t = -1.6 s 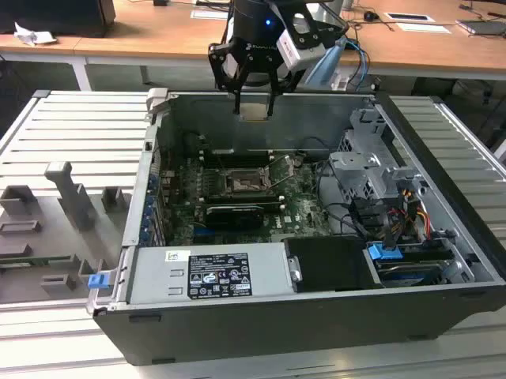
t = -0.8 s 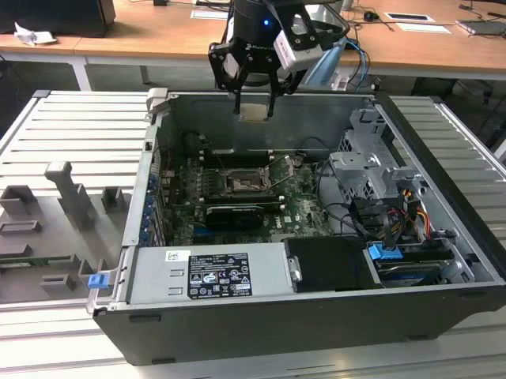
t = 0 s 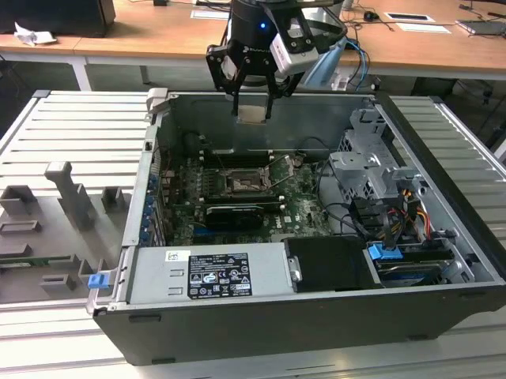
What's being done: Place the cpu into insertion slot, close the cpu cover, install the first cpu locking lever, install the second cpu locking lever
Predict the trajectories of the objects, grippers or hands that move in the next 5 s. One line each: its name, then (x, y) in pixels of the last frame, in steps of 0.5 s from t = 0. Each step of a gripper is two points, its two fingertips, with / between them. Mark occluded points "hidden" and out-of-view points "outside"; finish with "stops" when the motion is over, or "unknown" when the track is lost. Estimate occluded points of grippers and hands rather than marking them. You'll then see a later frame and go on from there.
silver CPU chip: (251, 115) (251, 118) (251, 121) (251, 123) (250, 126) (250, 129) (250, 132) (250, 134) stops
gripper: (265, 118)/(237, 116) (264, 122)/(237, 120) (264, 124)/(237, 122) (264, 127)/(237, 124) (264, 132)/(237, 128) (264, 135)/(238, 130) (263, 137)/(238, 132) (264, 139)/(238, 133) (264, 140)/(239, 134) stops

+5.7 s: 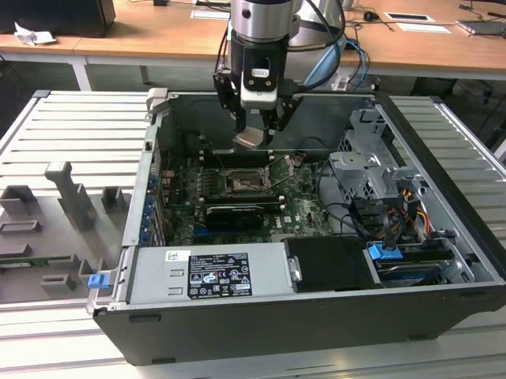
silver CPU chip: (250, 138) (250, 139) (251, 140) (251, 141) (251, 143) (251, 144) (251, 144) stops
gripper: (265, 145)/(242, 135) (265, 147)/(243, 136) (265, 148)/(244, 137) (264, 151)/(246, 138) (264, 152)/(247, 138) (264, 154)/(248, 139) (263, 155)/(249, 140) (263, 156)/(250, 141) (262, 158)/(251, 142) stops

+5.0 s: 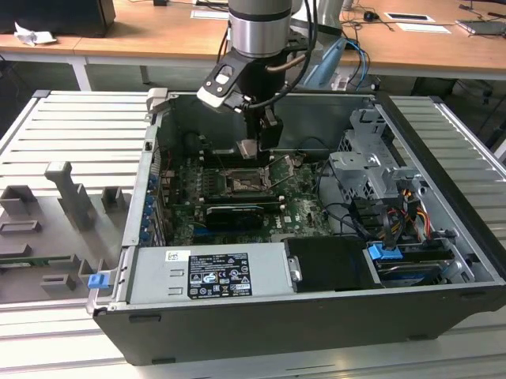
silver CPU chip: (251, 148) (251, 151) (251, 153) (251, 156) (251, 157) (251, 158) (251, 159) (251, 160) (251, 161) (250, 163) (249, 165)
gripper: (261, 161)/(253, 144) (260, 163)/(254, 146) (259, 167)/(255, 149) (259, 169)/(255, 151) (259, 170)/(255, 153) (258, 171)/(255, 154) (258, 172)/(255, 155) (258, 173)/(255, 156) (258, 175)/(255, 157) (257, 176)/(254, 159) (256, 179)/(253, 162)

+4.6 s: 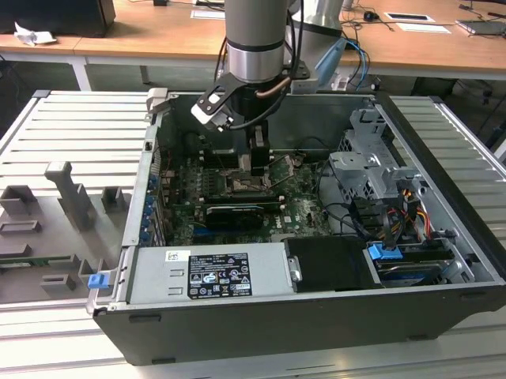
silver CPU chip: (250, 163) (249, 166) (249, 168) (249, 169) (249, 170) (249, 170) (249, 171) (249, 171) stops
gripper: (256, 177)/(254, 160) (256, 179)/(253, 162) (255, 180)/(253, 163) (255, 182)/(253, 165) (255, 182)/(253, 165) (255, 183)/(252, 166) (255, 183)/(252, 166) (255, 183)/(252, 166) (254, 184)/(251, 167) stops

